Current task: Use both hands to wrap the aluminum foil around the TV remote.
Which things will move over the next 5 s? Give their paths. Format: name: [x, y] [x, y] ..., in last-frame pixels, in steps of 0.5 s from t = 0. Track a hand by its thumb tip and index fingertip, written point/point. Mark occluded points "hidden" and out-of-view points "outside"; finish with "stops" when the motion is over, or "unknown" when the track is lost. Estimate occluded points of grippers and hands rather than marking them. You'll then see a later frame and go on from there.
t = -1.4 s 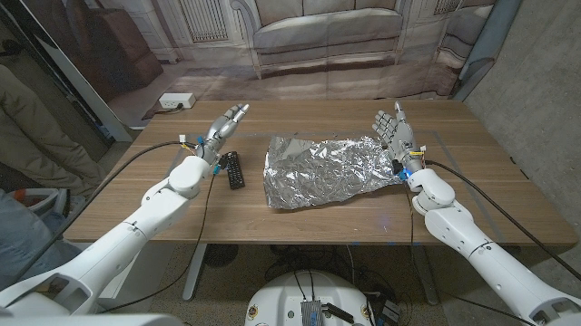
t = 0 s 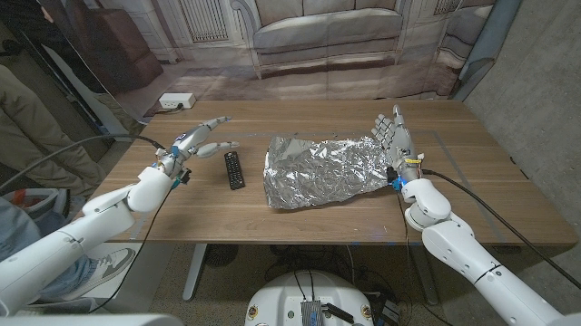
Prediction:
left robot hand: [239, 144]/[231, 118] [232, 156]/[231, 126] [227, 163]/[233, 132] [221, 164]/[233, 134] [214, 164]/[232, 137] [218, 165]/[238, 142] [222, 166]/[243, 148] [220, 168]/[240, 149] [221, 170]/[241, 155] [224, 169]/[245, 156] [227, 168]/[246, 156]
right robot hand: [397, 105]/[380, 115] [393, 109]/[377, 119] [394, 115]/[378, 125] [396, 120]/[380, 131] [398, 126]/[382, 137] stops

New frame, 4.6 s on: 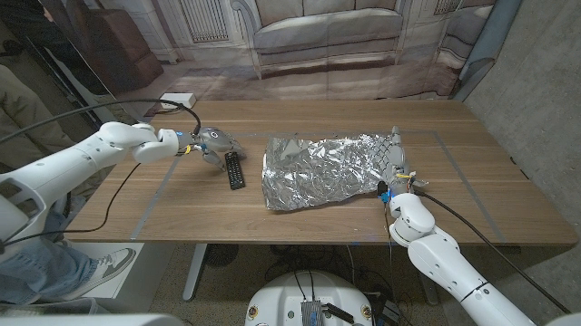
black TV remote: [234, 170] [238, 169] [240, 170] [241, 171] [240, 167] [237, 159] [238, 151] [242, 144] [254, 139] [267, 133] [278, 131]
left robot hand: [224, 169]/[245, 157] [228, 167]/[245, 157] [229, 166]/[245, 159] [230, 166]/[246, 159] [227, 163]/[242, 156] [223, 158]/[237, 149] [222, 152]/[235, 142] [226, 147]/[237, 137] [240, 147]/[249, 135] [255, 147]/[260, 132] [268, 149]/[271, 132]
right robot hand: [396, 127]/[380, 138] [394, 124]/[379, 136] [393, 122]/[378, 134] [391, 120]/[377, 131] [387, 117]/[372, 129] [383, 116]/[369, 128] [383, 114]/[368, 126] [385, 112]/[372, 122] [390, 117]/[384, 119] [396, 121]/[396, 116] [396, 136]/[405, 123]

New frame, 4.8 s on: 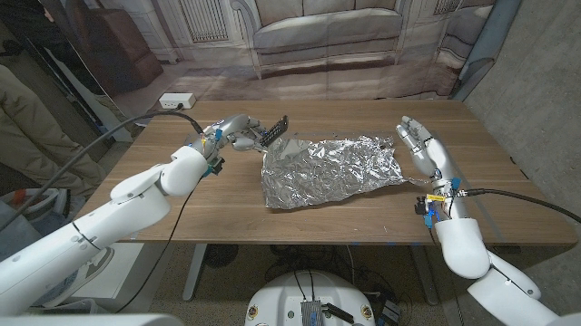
black TV remote: [274, 131] [284, 131] [294, 132] [297, 135] [299, 138] [299, 139] [298, 138] [298, 137] [298, 135] stops
aluminum foil sheet: [326, 169] [326, 169] [326, 169] [326, 169] [326, 169] [326, 169] [326, 169] [324, 170] [314, 171] [301, 167] [292, 162]
left robot hand: [263, 149]/[267, 131] [274, 149]/[277, 133] [283, 151]/[287, 135] [287, 153]/[290, 137] [289, 154]/[292, 139] [289, 156]/[292, 140] [287, 154]/[291, 138] [286, 152]/[290, 137] [286, 151]/[290, 135] [287, 148]/[290, 133] [290, 147]/[293, 131]
right robot hand: [398, 126]/[403, 117] [393, 151]/[408, 131] [398, 177]/[405, 144] [391, 183]/[397, 153] [386, 189]/[392, 162] [385, 194]/[392, 172] [389, 189]/[392, 174] [392, 182]/[391, 174] [392, 168]/[388, 162] [387, 153]/[382, 147] [379, 146]/[373, 140]

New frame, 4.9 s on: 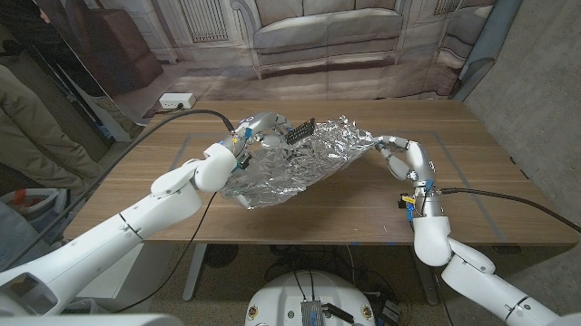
black TV remote: [300, 131] [301, 131] [303, 133] [304, 138] [304, 142] [304, 147] [303, 154] [302, 161] stops
aluminum foil sheet: [293, 162] [288, 163] [286, 165] [285, 166] [284, 168] [283, 169] [283, 170] [283, 171] [285, 169] [287, 166] [291, 163]
left robot hand: [290, 147]/[292, 131] [291, 148]/[294, 131] [293, 149]/[296, 132] [293, 152]/[297, 136] [292, 155]/[297, 139] [291, 158]/[298, 142] [291, 163]/[298, 147] [290, 168]/[298, 151] stops
right robot hand: [380, 148]/[375, 141] [372, 141]/[366, 135] [369, 137]/[364, 131] [366, 136]/[361, 130] [364, 134]/[358, 129] [362, 133]/[355, 128] [361, 134]/[354, 128] [361, 135]/[353, 128] [362, 135]/[354, 128] [361, 136]/[355, 130] [359, 139]/[358, 129]

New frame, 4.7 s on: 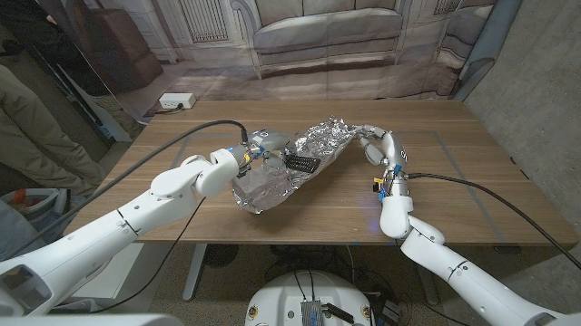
black TV remote: [301, 163] [302, 162] [304, 162] [303, 157] [298, 152] [291, 155] [284, 160] [281, 165] [279, 169] [279, 172] [283, 172]
aluminum foil sheet: [288, 165] [293, 161] [298, 159] stops
left robot hand: [288, 168]/[297, 151] [288, 167]/[297, 151] [288, 165]/[298, 151] [285, 159]/[297, 146] [281, 153]/[294, 141] [275, 153]/[289, 143] [270, 156]/[283, 148] [268, 160]/[281, 152] stops
right robot hand: [360, 137]/[355, 130] [357, 140]/[359, 128] [356, 144]/[364, 126] [359, 147]/[366, 124] [359, 148]/[366, 125] [359, 150]/[366, 128] [358, 152]/[365, 131] [357, 155]/[363, 135] [357, 157]/[363, 139] stops

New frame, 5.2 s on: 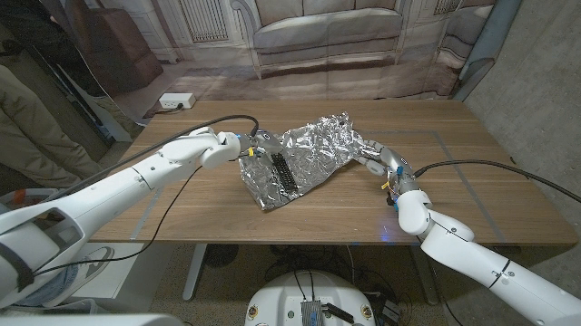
aluminum foil sheet: [299, 158] [299, 158] [299, 158] [299, 158] [299, 158] [299, 158] [299, 158] [299, 158] [302, 155] [305, 153] [307, 150]
left robot hand: [268, 164]/[286, 150] [266, 166]/[284, 150] [265, 166]/[283, 149] [261, 167]/[277, 150] [244, 178]/[255, 155] [239, 185]/[249, 165] [244, 188]/[251, 171] [249, 189]/[254, 174] [254, 181]/[259, 166] [259, 172]/[263, 158] [264, 162]/[270, 149]

